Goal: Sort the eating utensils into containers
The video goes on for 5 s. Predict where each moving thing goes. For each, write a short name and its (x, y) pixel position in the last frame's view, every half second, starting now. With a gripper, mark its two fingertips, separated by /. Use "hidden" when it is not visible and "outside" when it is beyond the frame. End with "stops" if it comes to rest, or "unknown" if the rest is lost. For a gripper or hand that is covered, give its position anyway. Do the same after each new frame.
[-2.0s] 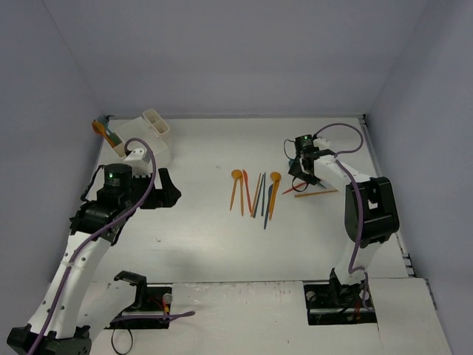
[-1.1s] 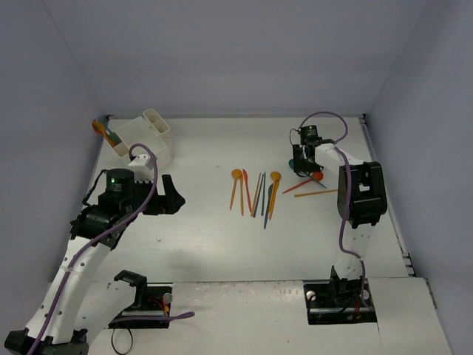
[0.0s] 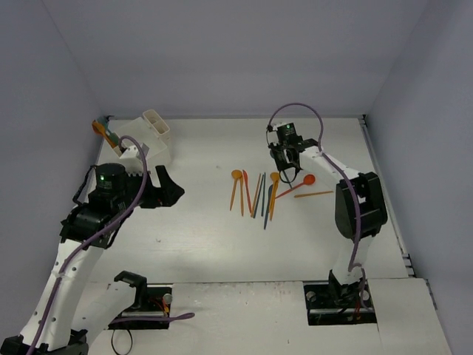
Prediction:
teal spoon: (283, 169) (252, 173) (226, 176) (226, 173) (205, 158) (161, 115) (141, 93) (145, 102) (150, 108) stops
robot's left gripper: (162, 189)/(182, 189) (184, 150)/(202, 152) (198, 149)/(213, 153) (208, 151)/(216, 153) (209, 145)/(210, 145) (154, 104)/(155, 104) (125, 69)/(126, 69) (135, 86)/(136, 86) (143, 103)/(149, 104) (120, 92)/(143, 90) (144, 149)/(167, 148)
robot's right gripper: (280, 167)/(281, 167) (227, 167)/(227, 166) (219, 173)/(220, 172) (221, 170)/(222, 170) (217, 170)/(227, 163) (240, 169)/(256, 160) (253, 174)/(268, 166) (256, 175)/(272, 168) (258, 176)/(273, 171) (281, 164)/(296, 165) (299, 173)/(311, 178)

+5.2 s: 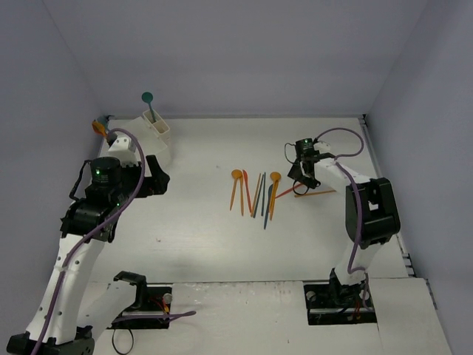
red-orange spoon: (296, 186) (295, 186) (288, 173) (256, 155) (245, 169) (246, 169) (231, 158) (159, 108) (135, 88) (146, 103) (150, 107)
robot's left gripper: (144, 178)/(167, 176) (149, 186)/(172, 185) (160, 180)/(180, 179) (188, 150)/(207, 151) (222, 143)/(240, 148) (237, 148)/(241, 149) (228, 139)/(228, 139) (149, 90)/(150, 90) (124, 69)/(125, 69) (140, 90)/(140, 90) (141, 100)/(152, 102)
robot's right gripper: (296, 180)/(306, 185) (297, 183)/(300, 185) (297, 173)/(297, 173) (257, 151)/(257, 151) (242, 165)/(242, 165) (243, 165)/(243, 165) (236, 169)/(249, 162) (245, 174)/(261, 166) (252, 171)/(268, 166) (253, 172)/(269, 167) (254, 174)/(269, 170)

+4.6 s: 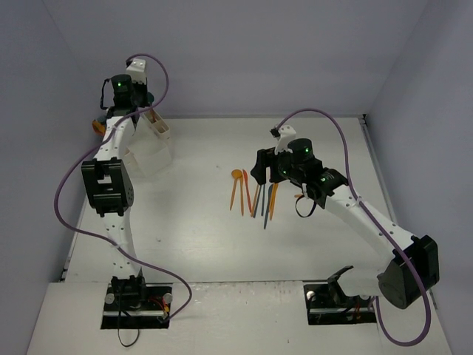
yellow-orange spoon: (273, 190) (273, 190) (273, 190) (273, 190) (273, 190) (272, 185) (270, 179) (270, 180) (268, 178) (253, 159) (251, 167)
robot's left gripper: (144, 93)/(145, 93) (135, 96)/(150, 97) (139, 107)/(159, 106) (171, 190)/(188, 189) (168, 197)/(185, 195) (167, 199)/(185, 197) (168, 199)/(186, 198) (169, 200)/(186, 198) (171, 193)/(189, 192) (196, 159)/(210, 156) (231, 148)/(242, 143)
robot's right gripper: (253, 172)/(269, 167) (255, 174)/(270, 169) (269, 181)/(276, 181) (277, 182)/(280, 183) (274, 183)/(277, 184) (273, 177)/(274, 177) (269, 172)/(272, 172) (270, 174)/(272, 174) (272, 174)/(273, 174) (249, 151)/(249, 151) (244, 155)/(244, 155)

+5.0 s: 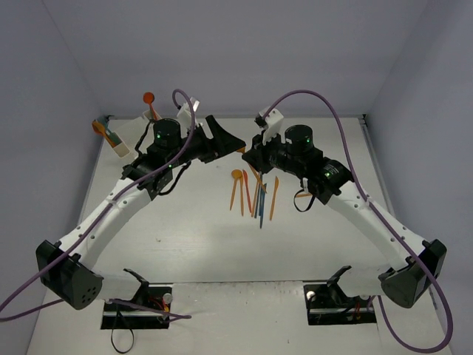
yellow-orange spoon: (251, 167) (249, 161) (235, 148) (189, 112) (151, 92) (141, 106) (144, 109) hidden hidden (144, 109) (144, 109)
robot's left gripper: (231, 148)/(242, 143) (242, 146)/(243, 145) (236, 138)/(236, 138) (175, 91)/(175, 91) (140, 76)/(140, 76) (134, 89)/(135, 88) (135, 97)/(141, 92) (123, 102)/(139, 93) (174, 142)/(194, 141) (215, 179)/(229, 182) (232, 182)/(240, 184)
robot's right gripper: (244, 155)/(244, 155) (246, 156)/(246, 156) (242, 165)/(253, 156) (260, 164)/(277, 156) (260, 169)/(277, 163) (260, 171)/(276, 166) (260, 172)/(276, 166) (257, 175)/(272, 172) (250, 182)/(262, 181) (275, 196)/(287, 198) (283, 199)/(295, 202)

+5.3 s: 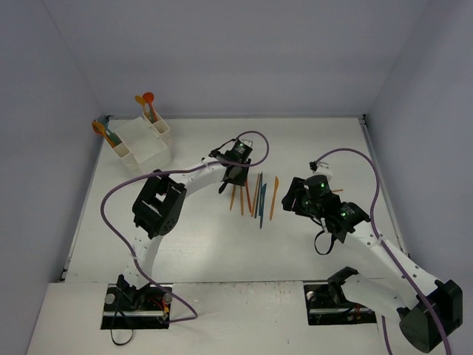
yellow-orange spoon: (234, 188) (234, 187) (218, 168) (178, 120) (146, 83) (146, 89) (147, 97) (149, 104) (151, 106) stops
robot's left gripper: (234, 181)/(240, 183) (235, 180)/(237, 181) (231, 174)/(232, 174) (173, 89)/(173, 89) (145, 76)/(146, 76) (143, 77)/(143, 77) (147, 92)/(147, 92) (148, 99)/(149, 99) (143, 103)/(146, 103) (126, 93)/(135, 91) (131, 121)/(151, 117)
robot's right gripper: (284, 201)/(296, 204) (285, 203)/(296, 206) (285, 204)/(297, 206) (279, 183)/(292, 183) (274, 180)/(286, 178) (275, 181)/(287, 179) (276, 180)/(288, 178) (276, 180)/(288, 178) (276, 180)/(288, 179) (276, 180)/(289, 179) (279, 188)/(291, 189)

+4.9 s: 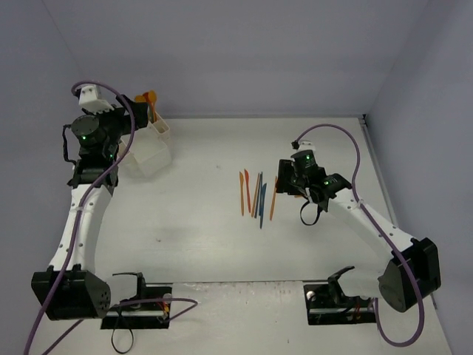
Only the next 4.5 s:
orange plastic knife: (273, 197) (273, 197) (273, 197) (271, 197) (272, 197) (275, 198) (267, 185) (253, 184) (249, 183) (247, 174)
robot's left gripper: (126, 108)/(145, 104) (139, 171)/(162, 168) (149, 188)/(171, 184) (153, 188)/(174, 185) (154, 191)/(175, 187) (158, 192)/(179, 189) (186, 177)/(206, 177) (230, 162)/(248, 164) (239, 160)/(247, 160) (247, 155)/(247, 155)
robot's right gripper: (279, 186)/(291, 186) (278, 198)/(289, 199) (276, 205)/(283, 206) (275, 200)/(282, 202) (272, 199)/(279, 201) (275, 202)/(276, 202) (270, 194)/(270, 194) (254, 186)/(254, 186) (250, 186)/(250, 186) (248, 184)/(249, 184)

